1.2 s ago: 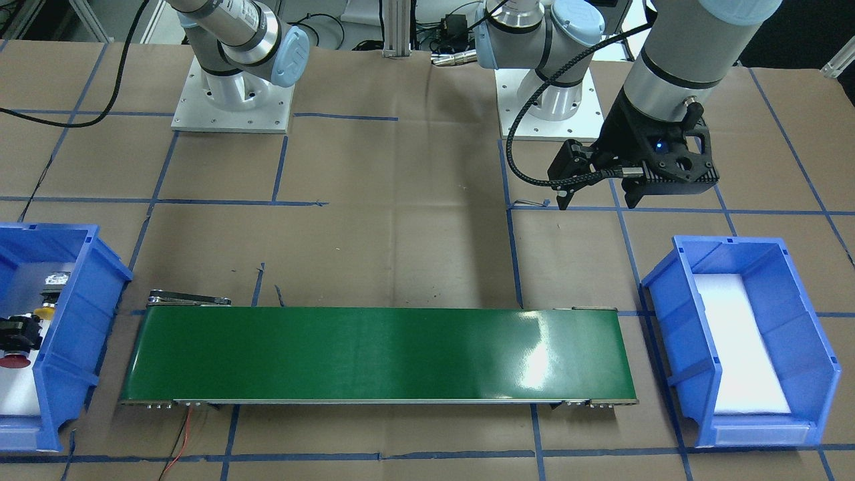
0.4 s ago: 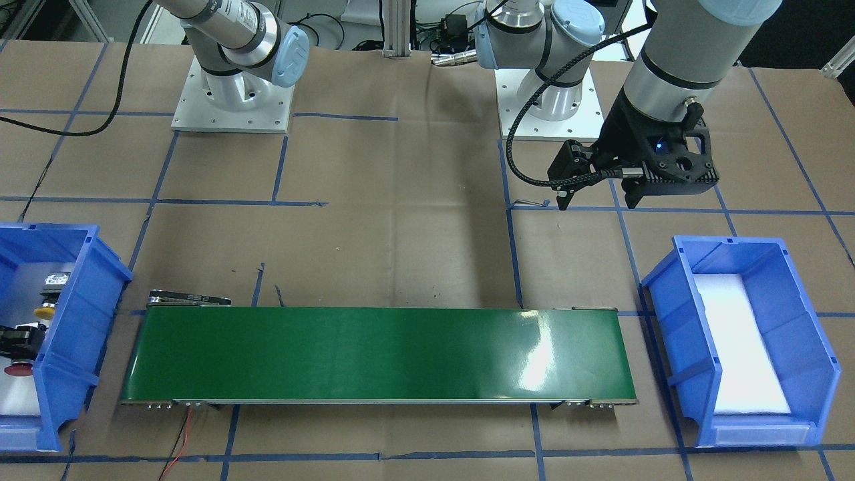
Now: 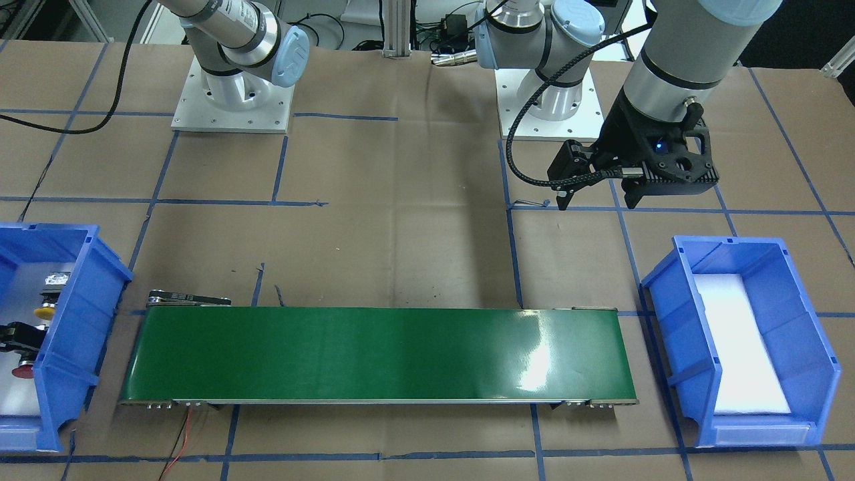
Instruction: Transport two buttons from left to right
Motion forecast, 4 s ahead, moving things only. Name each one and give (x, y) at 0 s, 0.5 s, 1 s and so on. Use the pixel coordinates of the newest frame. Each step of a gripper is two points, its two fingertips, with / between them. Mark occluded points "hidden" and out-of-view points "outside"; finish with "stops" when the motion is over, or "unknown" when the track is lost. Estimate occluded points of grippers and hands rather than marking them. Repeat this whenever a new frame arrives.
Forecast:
robot's right gripper: (44, 351)/outside (15, 330)/outside (38, 276)/outside (200, 204)/(124, 212) (242, 159)/(175, 167) (233, 155)/(166, 158) (242, 154)/(174, 158) stops

